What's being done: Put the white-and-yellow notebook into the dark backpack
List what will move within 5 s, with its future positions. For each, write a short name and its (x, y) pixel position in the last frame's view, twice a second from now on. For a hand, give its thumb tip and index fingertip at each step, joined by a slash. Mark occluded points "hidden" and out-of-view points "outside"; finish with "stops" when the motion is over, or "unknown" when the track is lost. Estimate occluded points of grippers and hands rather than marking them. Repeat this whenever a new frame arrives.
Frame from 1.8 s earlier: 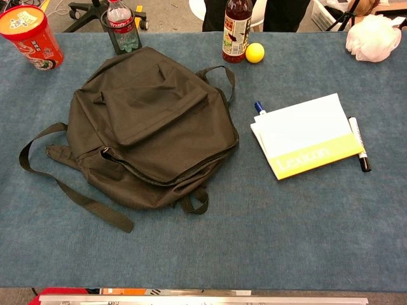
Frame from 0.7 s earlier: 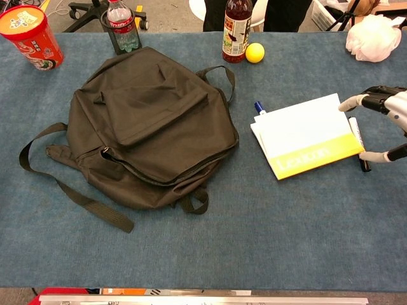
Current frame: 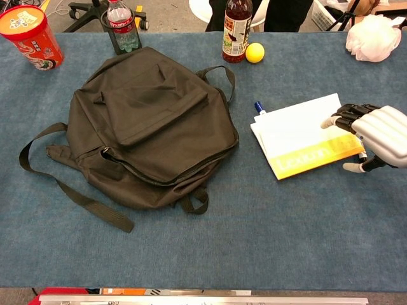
white-and-yellow notebook: (307, 136) (307, 136) (302, 137) (284, 130) (281, 125) (294, 107) (325, 74) (356, 45) (370, 41) (377, 43) (382, 41)
blue-capped marker: (270, 126) (270, 126) (269, 126) (263, 128) (266, 127) (277, 127) (287, 126) stops
left robot hand: outside outside outside outside outside outside outside (65, 146)/(101, 104) (102, 170)/(142, 131) (127, 179)/(168, 140) (148, 173)/(180, 142)
right robot hand: (344, 166)/(322, 126) (343, 161)/(322, 124) (335, 156)/(317, 122) (324, 130)/(309, 111) (318, 125)/(310, 115) (325, 103)/(321, 94) (355, 64)/(353, 52) (392, 36)/(390, 23) outside outside outside

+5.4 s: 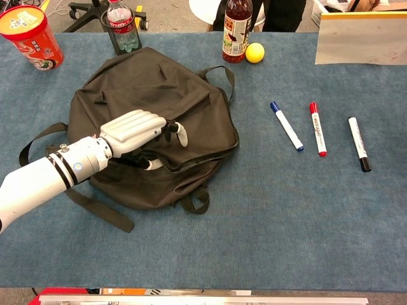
white-and-yellow notebook: (386, 38) (387, 34) (372, 41) (335, 73) (298, 112) (268, 134) (248, 145) (230, 136) (212, 126) (196, 125) (189, 124)
dark backpack: (152, 130) (156, 132) (155, 132) (153, 130) (153, 129) (153, 129) (154, 133) (156, 137) stops
left robot hand: (163, 163)/(184, 144) (172, 145)/(181, 137) (161, 121)/(169, 108) (143, 95)/(148, 74) (139, 86)/(142, 63) (141, 85)/(143, 62) (143, 89)/(145, 65) (145, 95)/(148, 72) (146, 99)/(149, 77) (146, 100)/(149, 78) (142, 100)/(146, 78)
right robot hand: outside outside outside (380, 62)/(379, 43) (338, 100)/(334, 79) (308, 121)/(307, 103) (287, 130)/(285, 114) (267, 119)/(267, 111) (245, 109)/(247, 105) (225, 107)/(228, 103) (216, 103)/(219, 99)

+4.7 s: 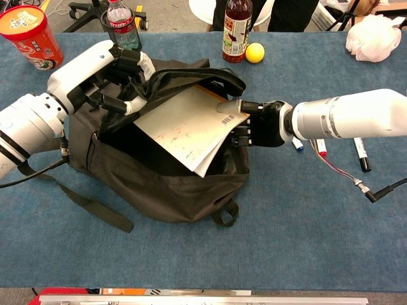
white-and-yellow notebook: (190, 126) (188, 122) (192, 136) (194, 144) (195, 144) (195, 144) (172, 139) hidden hidden hidden hidden
left robot hand: (146, 100)/(149, 78) (140, 99)/(144, 77) (138, 99)/(142, 77) (138, 98)/(140, 77) (137, 97)/(139, 76) (137, 98)/(138, 77) (136, 100)/(137, 78) (136, 124)/(152, 88) (131, 137)/(158, 93) (72, 85)/(86, 35) outside
right robot hand: (218, 108)/(221, 103) (214, 100)/(217, 97) (235, 109)/(226, 103) (255, 120)/(238, 111) (259, 134)/(238, 125) (258, 139)/(238, 130) (227, 126)/(212, 117) (287, 122)/(267, 109) (346, 112)/(323, 92) (371, 100)/(359, 67) outside

